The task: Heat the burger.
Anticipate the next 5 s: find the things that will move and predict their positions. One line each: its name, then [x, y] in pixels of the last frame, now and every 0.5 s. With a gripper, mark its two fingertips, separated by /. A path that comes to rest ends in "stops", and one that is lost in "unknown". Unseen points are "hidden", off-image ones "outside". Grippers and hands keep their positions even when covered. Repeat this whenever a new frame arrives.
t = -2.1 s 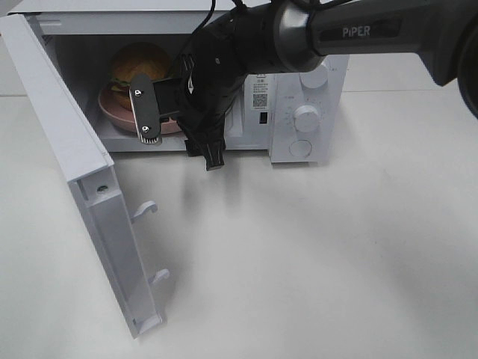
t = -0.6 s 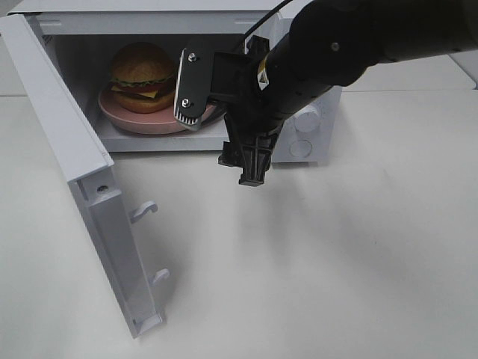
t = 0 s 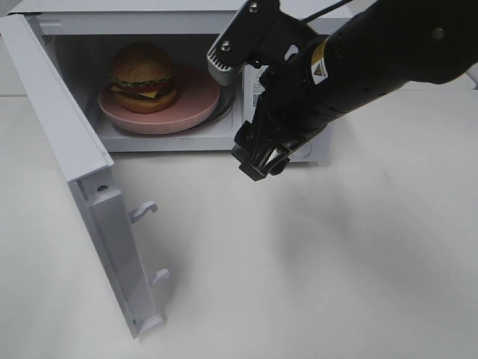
right gripper: [239, 146]/[276, 86] [291, 176]/[336, 138] [334, 187]/[385, 198] [395, 167]/[425, 129] outside outside outside outside outside outside outside

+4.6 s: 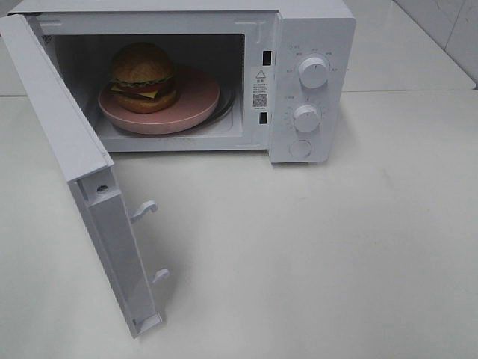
white microwave door: [81, 171] [81, 171] [81, 171] [81, 171] [81, 171] [81, 171] [81, 171] [82, 170] [98, 161] [132, 133] [146, 107]
left gripper: outside outside outside outside outside outside outside [23, 126]/[27, 135] [63, 136]/[67, 145] [117, 107]/[121, 115] [156, 78]/[160, 85]

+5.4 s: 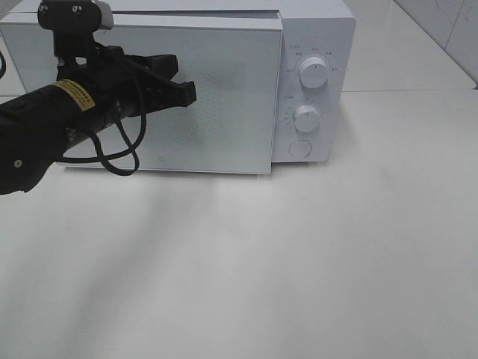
left gripper: [172, 58]/[176, 64] [194, 51]/[199, 58] [215, 56]/[220, 62] [209, 56]/[213, 62] [177, 79]/[190, 82] [154, 127]/[170, 130] [140, 152]/[155, 157] outside outside outside outside

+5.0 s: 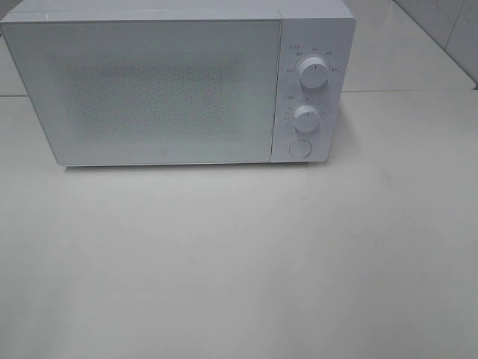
right gripper: outside outside outside outside outside outside outside [415, 61]/[455, 45] [383, 79]/[429, 73] [357, 101]/[415, 104] [333, 125]/[399, 129]

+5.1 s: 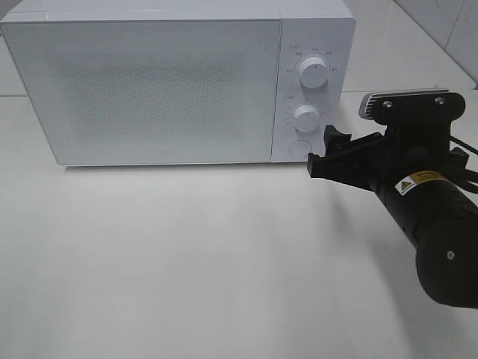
right gripper: [329, 130]/[396, 135] [305, 123]/[370, 127] [281, 116]/[342, 120] [279, 115]/[337, 117] [285, 114]/[340, 116] [280, 117]/[335, 119] [277, 116]/[331, 117] [283, 114]/[326, 115] [293, 114]/[317, 115] [293, 114]/[317, 117] [298, 109]/[314, 125]

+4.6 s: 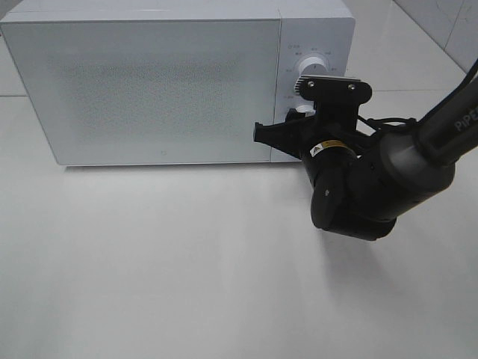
right gripper: [294, 114]/[317, 117] [300, 108]/[314, 126] [304, 105]/[305, 129] [305, 105]/[303, 129] [304, 104]/[302, 131] [300, 98]/[298, 141] [298, 84]/[299, 142] [277, 75]/[301, 130] [264, 99]/[312, 126] [302, 117]/[358, 122] [377, 150]/[426, 121]

